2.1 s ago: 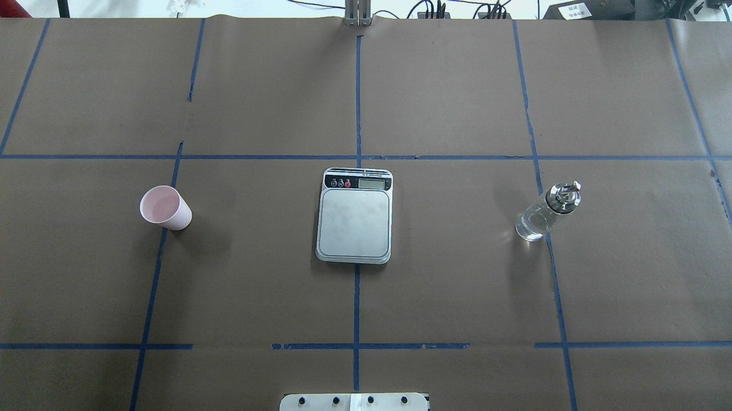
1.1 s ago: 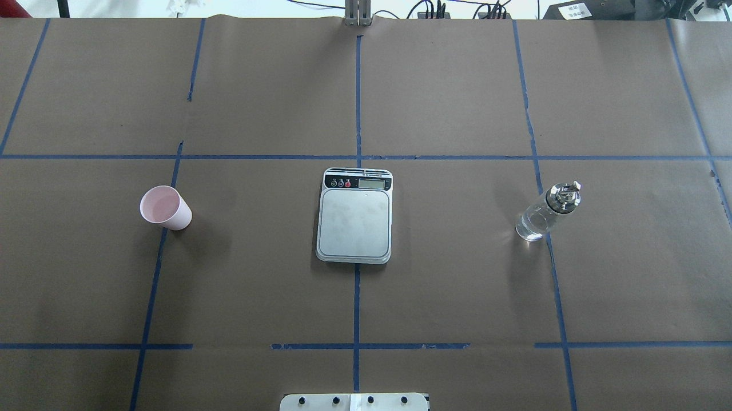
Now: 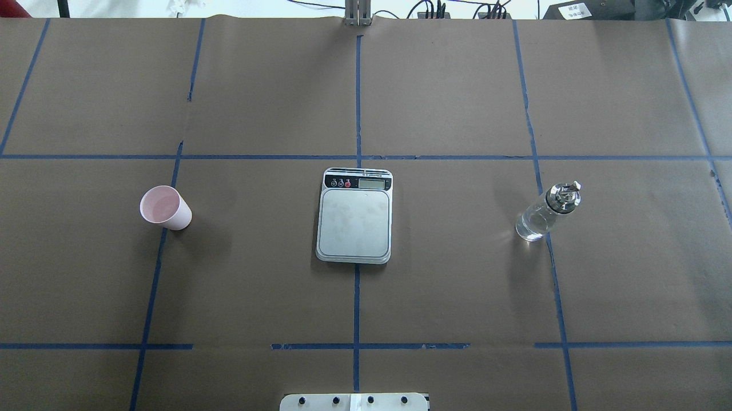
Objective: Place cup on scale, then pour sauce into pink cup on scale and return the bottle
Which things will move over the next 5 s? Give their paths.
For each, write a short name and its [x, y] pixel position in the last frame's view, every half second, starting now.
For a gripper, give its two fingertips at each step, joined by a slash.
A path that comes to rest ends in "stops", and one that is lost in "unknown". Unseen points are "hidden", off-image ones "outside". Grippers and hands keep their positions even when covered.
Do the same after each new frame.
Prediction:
pink cup: [166, 208] [166, 208] [166, 208] [166, 208] [166, 208] [166, 208] [167, 208] [179, 202] [229, 183] [299, 188] [335, 188]
robot's left gripper: outside outside [41, 150]/[77, 154] [105, 194]/[127, 193] [120, 204]/[142, 202] [133, 204]/[153, 203] [142, 204]/[151, 204] [155, 200]/[156, 200] [207, 181]/[208, 180] [304, 198]/[305, 197] [334, 192]/[334, 192]

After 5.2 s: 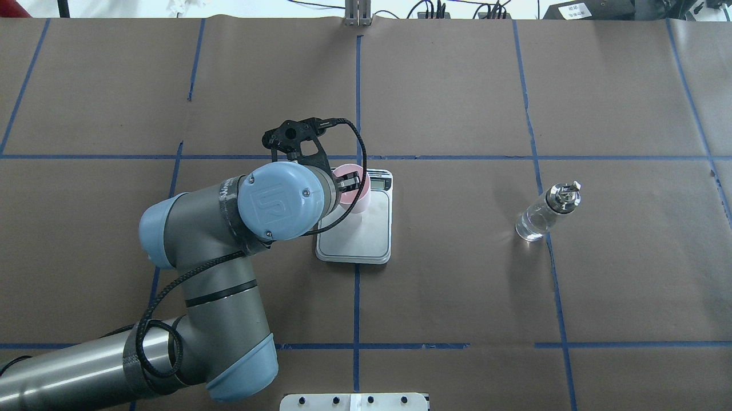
robot's left gripper: [331, 189]/[332, 189] [328, 196]/[329, 196] [323, 202]/[338, 198] [294, 200]/[337, 197] [199, 174]/[250, 184] [50, 112]/[100, 141] outside outside outside outside outside
robot's right gripper: outside outside outside outside outside [708, 138]/outside [633, 166]/[672, 170] [596, 203]/[638, 204] [572, 241]/[620, 238] [545, 247]/[589, 242] [529, 235]/[571, 231]

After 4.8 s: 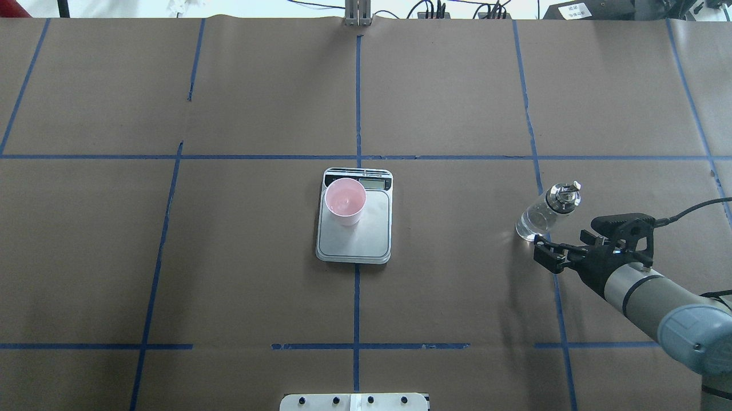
clear glass bottle with metal spout: [547, 212] [548, 211] [549, 210] [548, 210] [547, 211] [547, 211] [546, 210] [544, 205] [541, 199] [503, 181] [472, 169]
robot's right gripper: [536, 239]/[578, 234] [526, 230]/[567, 226] [527, 225]/[569, 221] [525, 221]/[567, 218] [521, 219]/[563, 215] [520, 216]/[562, 213] [517, 214]/[557, 211] [524, 206]/[553, 204] [517, 199]/[548, 193] [483, 181]/[513, 168] [453, 166]/[481, 149]

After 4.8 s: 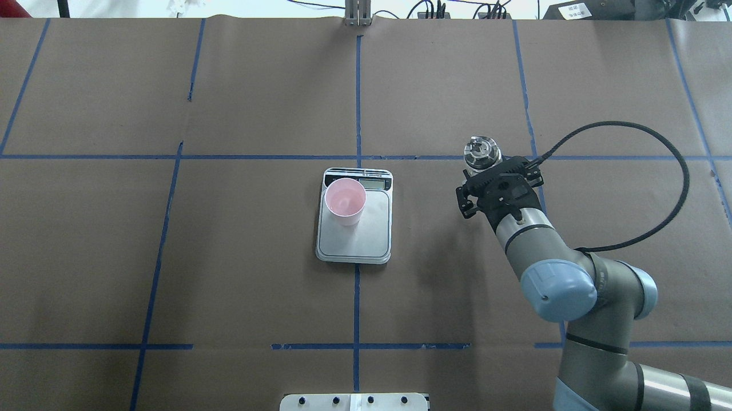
clear glass bottle with metal spout: [479, 170] [462, 166] [444, 163] [427, 159] [425, 154] [424, 149] stops
robot's right gripper: [466, 172]/[495, 157] [448, 160]/[474, 140] [439, 161]/[457, 138] [436, 162]/[442, 136] [435, 156]/[432, 132] [440, 148]/[429, 125] stops

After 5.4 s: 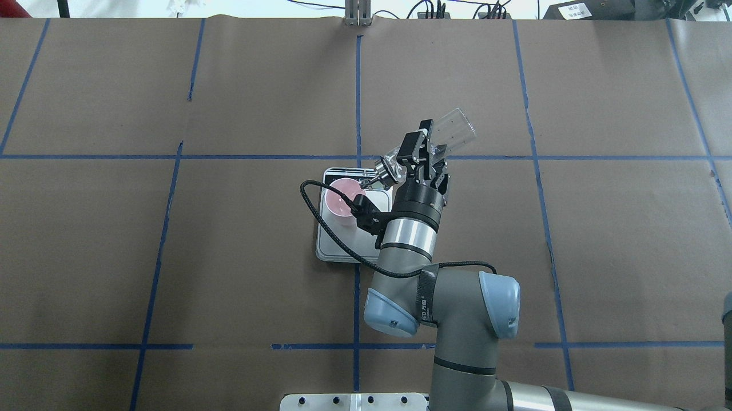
clear glass bottle with metal spout: [424, 147] [421, 146] [418, 149] [417, 145] [416, 139] [415, 133] [447, 137] [497, 150] [516, 162] [532, 173] [547, 184]
robot's right gripper: [441, 145]/[428, 123] [438, 145]/[426, 122] [429, 147]/[428, 123] [409, 154]/[422, 130] [395, 143]/[420, 119] [403, 141]/[437, 123] [430, 150]/[466, 140] [473, 163]/[507, 154] [495, 176]/[527, 170] [514, 184]/[543, 180] [525, 187]/[555, 183]

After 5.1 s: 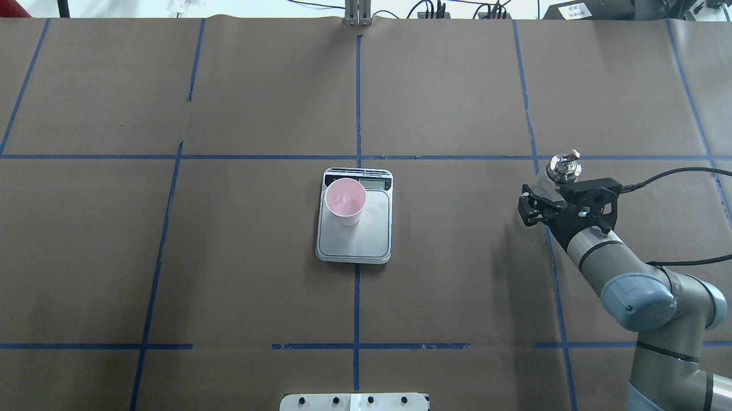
robot's right gripper: [525, 188]/[554, 184] [521, 190]/[550, 186] [519, 191]/[551, 187] [515, 194]/[557, 188] [516, 197]/[558, 190] [518, 208]/[560, 201] [535, 222]/[576, 214] [578, 233]/[618, 221] [632, 198]/[673, 182] outside outside

